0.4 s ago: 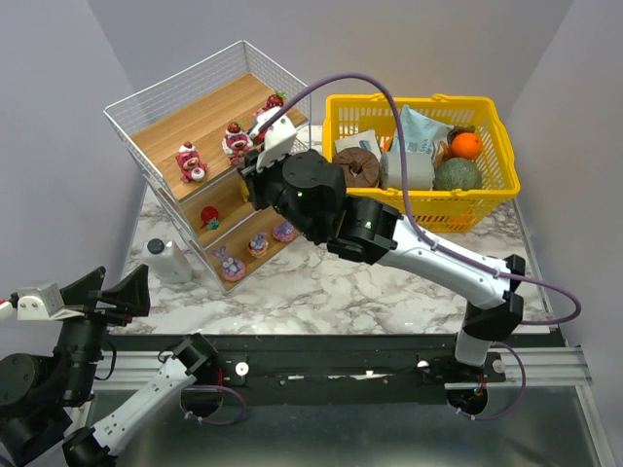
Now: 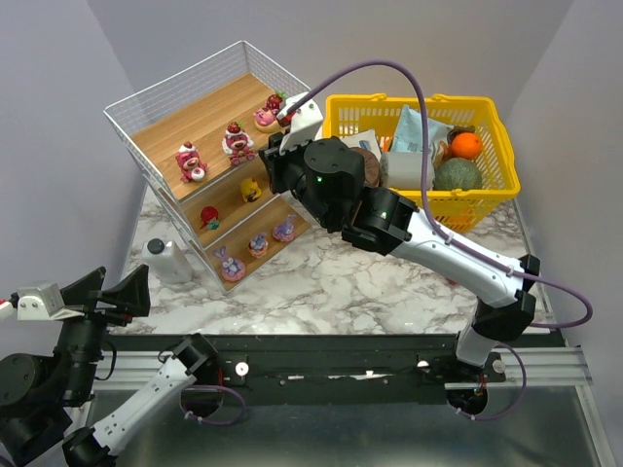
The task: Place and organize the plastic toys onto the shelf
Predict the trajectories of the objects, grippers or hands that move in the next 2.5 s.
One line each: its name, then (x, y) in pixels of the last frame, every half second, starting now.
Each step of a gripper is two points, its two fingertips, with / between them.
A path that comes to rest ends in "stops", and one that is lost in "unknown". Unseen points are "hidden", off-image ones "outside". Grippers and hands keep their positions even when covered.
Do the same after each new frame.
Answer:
robot's right gripper: (259, 151)/(260, 150) (243, 157)/(244, 156) (241, 153)/(242, 152) (242, 150)/(243, 150) (250, 156)/(261, 151) (312, 195)/(352, 183)

